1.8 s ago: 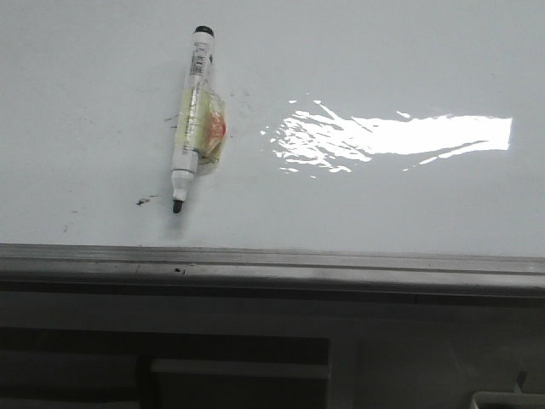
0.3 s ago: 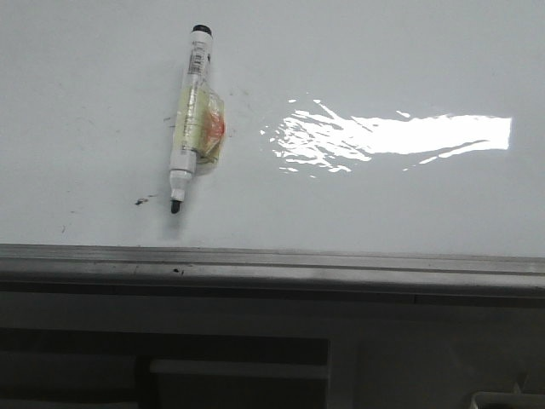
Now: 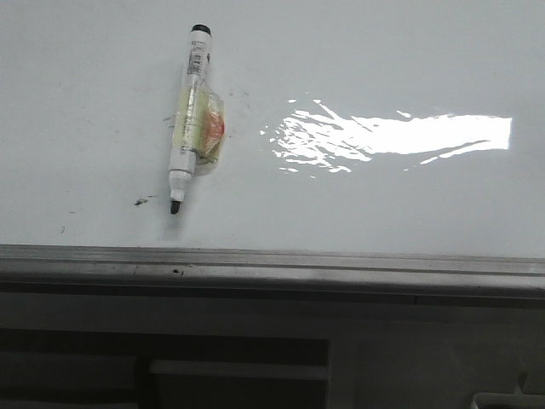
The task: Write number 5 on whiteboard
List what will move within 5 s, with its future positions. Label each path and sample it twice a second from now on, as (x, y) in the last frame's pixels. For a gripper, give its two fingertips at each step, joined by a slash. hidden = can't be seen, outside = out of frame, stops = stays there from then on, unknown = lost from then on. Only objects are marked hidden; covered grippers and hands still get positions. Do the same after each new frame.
white marker with taped red magnet: (194, 119) (194, 119) (194, 119) (216, 118) (238, 116) (260, 115) (262, 110) (264, 107) (265, 124) (278, 114) (319, 68)
left gripper: outside outside (145, 94)/(87, 118) (166, 130)/(124, 125) (187, 166)/(161, 133) (209, 203)/(198, 141) (212, 195)/(192, 122) (215, 189)/(191, 109) (211, 200)/(201, 135) (143, 61)/(122, 28) outside
right gripper: outside outside outside outside outside (492, 92)/(477, 34) (330, 126)/(330, 81) (203, 150)/(217, 117) (220, 142)/(238, 118) (239, 118)/(263, 102) (292, 66)/(312, 54)

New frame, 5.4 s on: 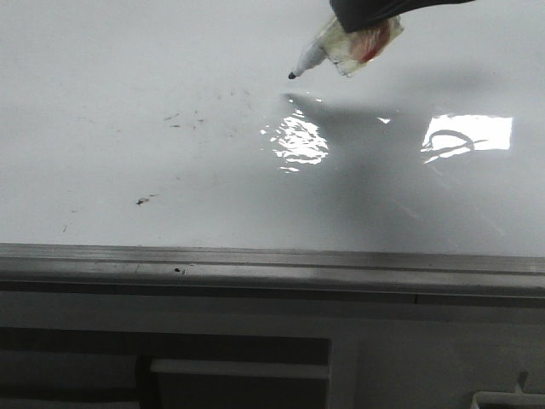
white marker with taped red magnet: (358, 26) (364, 45) (378, 104) (439, 116) (379, 141) (376, 72) (368, 55) (371, 47) (386, 34) (400, 21) (355, 41)
right gripper: (341, 20)/(356, 10) (349, 41)/(365, 28) (359, 100)/(377, 84) (426, 108)/(442, 94) (360, 136)/(378, 117) (356, 66)/(373, 49) (349, 48)/(366, 32) (357, 40)/(377, 25) (379, 27)/(404, 12) (400, 13)/(430, 0) (338, 33)/(366, 14)

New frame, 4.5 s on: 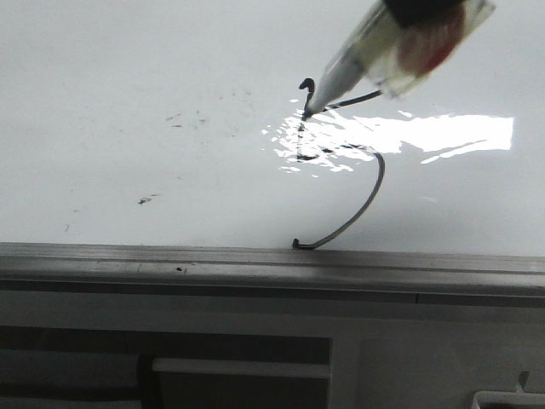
white marker with taped red magnet: (400, 21) (355, 41) (309, 61) (264, 81) (243, 77) (222, 74) (209, 71) (210, 73) stops
left gripper: outside outside outside (260, 164)/(204, 128) (249, 145)/(220, 95) (238, 126)/(236, 62) (236, 114)/(248, 40) (202, 96)/(243, 37) (139, 71)/(230, 38) outside outside
right gripper: (400, 13)/(430, 0) (338, 33)/(366, 14) (275, 53)/(302, 28) (213, 72)/(238, 43) outside outside outside outside outside outside outside

